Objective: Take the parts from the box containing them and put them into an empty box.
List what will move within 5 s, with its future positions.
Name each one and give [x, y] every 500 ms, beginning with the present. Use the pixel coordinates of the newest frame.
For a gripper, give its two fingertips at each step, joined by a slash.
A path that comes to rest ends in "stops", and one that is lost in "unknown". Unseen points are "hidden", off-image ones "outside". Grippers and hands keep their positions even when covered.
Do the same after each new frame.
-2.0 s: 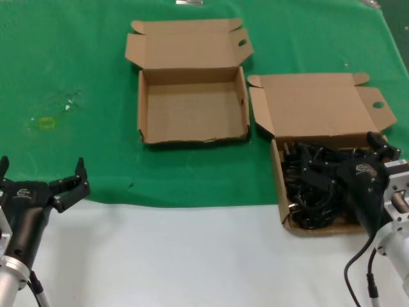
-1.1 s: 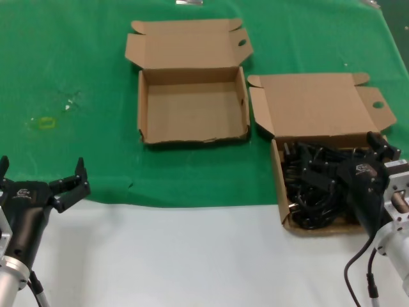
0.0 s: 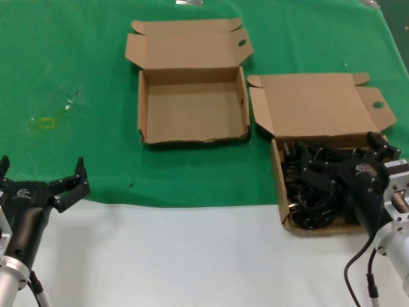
robot's left gripper: [3, 163]/[77, 161] [8, 160]/[73, 159] [19, 156]/[66, 155] [35, 152]/[52, 152] [41, 152]/[47, 152] stops
robot's right gripper: [306, 149]/[368, 136] [306, 149]/[368, 136] [306, 150]/[368, 137] [301, 148]/[362, 134] [297, 151]/[356, 124] [302, 171]/[344, 121] [322, 206]/[333, 142] [362, 214]/[340, 152] [361, 205]/[332, 147] [356, 208]/[327, 154] [352, 206]/[329, 163]

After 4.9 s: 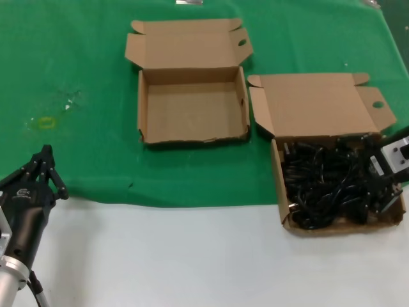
bundled black power cord: [335, 192] [335, 192] [335, 188] [334, 166] [306, 134] [271, 114] [230, 94] [209, 85] [199, 82] [199, 85] [200, 93]
robot's right gripper: [353, 206]/[328, 160] [347, 204]/[331, 174] [343, 193]/[337, 180] [346, 170]/[342, 160] [307, 145]/[306, 134] [271, 121]/[271, 111] [228, 104]/[227, 94] [205, 101]/[205, 92] [194, 88]/[195, 79] [192, 94]/[193, 85] [198, 94]/[199, 85]

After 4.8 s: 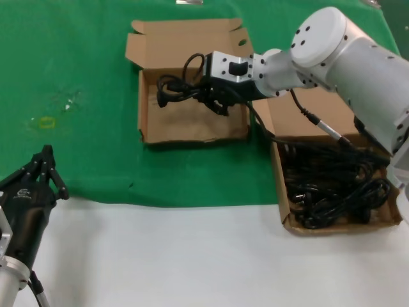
bundled black power cord: [199, 86] [200, 104] [201, 112] stops
robot's left gripper: [42, 152]/[46, 152] [42, 152]/[46, 152] [42, 152]/[46, 152] [39, 152]/[49, 152] [31, 153]/[56, 153] [14, 158]/[69, 157] [5, 162]/[75, 160] stops
robot's right gripper: [197, 96]/[198, 87] [198, 91]/[200, 80] [199, 94]/[202, 71] [200, 104]/[205, 60] [201, 109]/[208, 55] [187, 126]/[198, 70] [159, 154]/[182, 102] [160, 159]/[197, 116] [197, 154]/[244, 123] [261, 150]/[317, 131] [303, 149]/[365, 136]

